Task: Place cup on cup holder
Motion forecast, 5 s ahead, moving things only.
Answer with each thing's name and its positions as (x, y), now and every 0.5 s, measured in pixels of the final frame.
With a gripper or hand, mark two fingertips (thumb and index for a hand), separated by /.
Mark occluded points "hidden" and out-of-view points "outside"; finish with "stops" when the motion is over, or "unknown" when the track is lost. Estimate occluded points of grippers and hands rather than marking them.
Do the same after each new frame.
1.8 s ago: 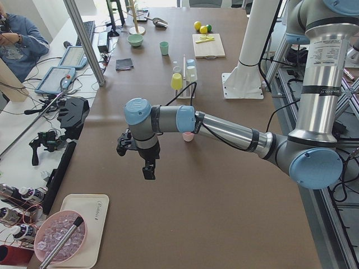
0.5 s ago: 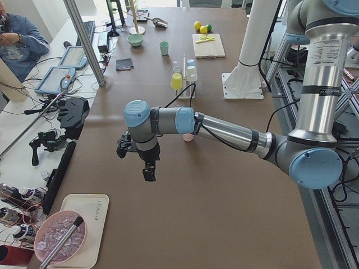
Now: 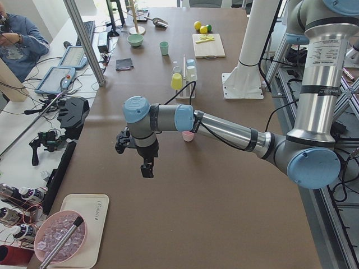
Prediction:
human hand on the right: (4, 34)/(2, 35) (4, 26)/(1, 26) (3, 19)/(1, 18) (3, 14)/(1, 11) (3, 13)/(1, 10) (3, 18)/(0, 17) (2, 27)/(0, 27) (2, 33)/(0, 34) stops
robot's left gripper: (151, 177)/(156, 158) (151, 176)/(156, 157) (146, 168)/(153, 151) (144, 162)/(151, 146) (153, 149)/(159, 135) (160, 136)/(166, 124) (167, 131)/(174, 119) (172, 129)/(180, 118) (175, 132)/(184, 121) (178, 133)/(187, 124) (179, 137)/(189, 127)
robot's right gripper: (181, 2)/outside (181, 2)/outside (180, 2)/outside (175, 6)/(175, 1) (167, 9)/(167, 4) (158, 14)/(159, 9) (144, 24)/(145, 19) (144, 38)/(144, 32) (145, 47)/(145, 41) (150, 52)/(149, 46) (154, 53)/(153, 47)

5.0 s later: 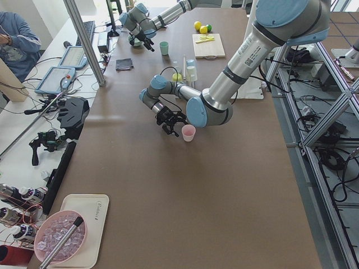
pink cup: (188, 133) (189, 134) (189, 134) (186, 136) (184, 132) (182, 125) (181, 119) (174, 95) (176, 80) (184, 72) (191, 65)
green cup: (164, 48) (164, 48) (164, 48) (165, 48) (165, 48) (165, 48) (165, 48) (165, 48) (161, 43) (155, 36) (150, 28)
robot's left gripper: (179, 137)/(189, 127) (181, 139)/(191, 129) (184, 139)/(192, 130) (183, 140)/(189, 133) (174, 139)/(181, 131) (168, 135)/(176, 128) (173, 122)/(181, 114) (172, 99)/(180, 92) (173, 83)/(182, 76) (181, 71)/(189, 65) (189, 71)/(196, 65)
robot's right gripper: (154, 53)/(154, 47) (158, 55)/(157, 49) (161, 55)/(159, 50) (163, 57)/(161, 51) (164, 56)/(162, 50) (165, 55)/(162, 50) (165, 55)/(162, 49) (165, 55)/(163, 50) (161, 50)/(160, 45) (155, 42)/(153, 39) (148, 36)/(146, 32)

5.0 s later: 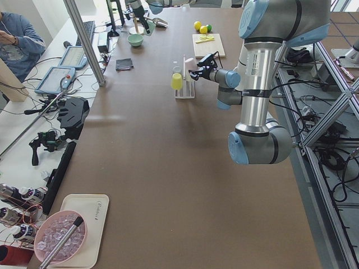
pink cup: (191, 64) (192, 65) (193, 66) (193, 69) (192, 76) (192, 81) stops
green cup: (149, 28) (147, 27) (145, 26) (145, 28) (149, 36) (155, 43) (161, 47) (168, 52) (171, 54) (172, 56) (173, 58)
human hand on the right: (3, 32)/(0, 32) (3, 32)/(0, 33) (4, 32)/(1, 33) (4, 33)/(1, 34) (3, 36)/(0, 38) (3, 38)/(0, 40) stops
robot's left gripper: (189, 71)/(196, 65) (190, 72)/(197, 66) (191, 73)/(197, 68) (191, 75)/(198, 69) (192, 76)/(199, 70) (191, 75)/(200, 67) (181, 81)/(191, 73) (167, 107)/(177, 97) (164, 141)/(168, 127) (167, 159)/(170, 143) (168, 179)/(171, 161)
robot's right gripper: (148, 35)/(145, 32) (143, 34)/(140, 30) (140, 30)/(138, 29) (142, 29)/(139, 29) (149, 41)/(144, 42) (151, 42)/(146, 45) (163, 47)/(157, 51) (171, 52)/(164, 54) (172, 56)/(163, 57) (174, 58)/(166, 59) (174, 59)/(166, 60)

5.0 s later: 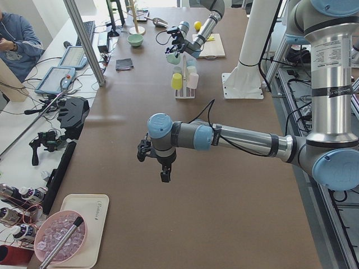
green cup: (173, 58) (174, 58) (174, 58) (174, 58) (175, 61) (176, 64) stops
human hand on the right: (3, 39)/(0, 41) (3, 39)/(0, 41) (3, 39)/(0, 41) (3, 39)/(0, 41) (3, 38)/(0, 40) (2, 38)/(0, 39) (2, 35)/(0, 36) (2, 26)/(0, 26) (2, 18)/(0, 15) (2, 15)/(0, 12) (4, 19)/(1, 17)
robot's left gripper: (168, 180)/(171, 162) (175, 195)/(176, 175) (177, 199)/(178, 179) (175, 200)/(176, 180) stops
robot's right gripper: (175, 59)/(166, 60) (175, 60)/(167, 61) (176, 58)/(167, 60) (176, 57)/(167, 59) (175, 51)/(164, 53) (155, 39)/(145, 38) (133, 30)/(128, 26) (138, 33)/(136, 27) (156, 32)/(157, 27) (166, 26)/(170, 21) (176, 16)/(178, 12)

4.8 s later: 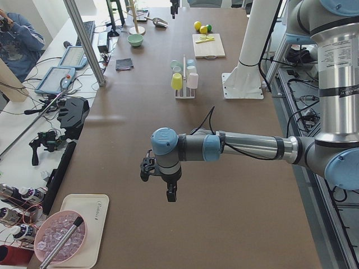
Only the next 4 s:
human hand on the right: (2, 15)/(0, 12) (6, 23)/(2, 23) (10, 30)/(4, 34) (6, 32)/(3, 35) stops
robot's right gripper: (172, 21)/(175, 16) (178, 14)/(180, 10) (179, 11)/(182, 7) (178, 6)/(181, 2) stops

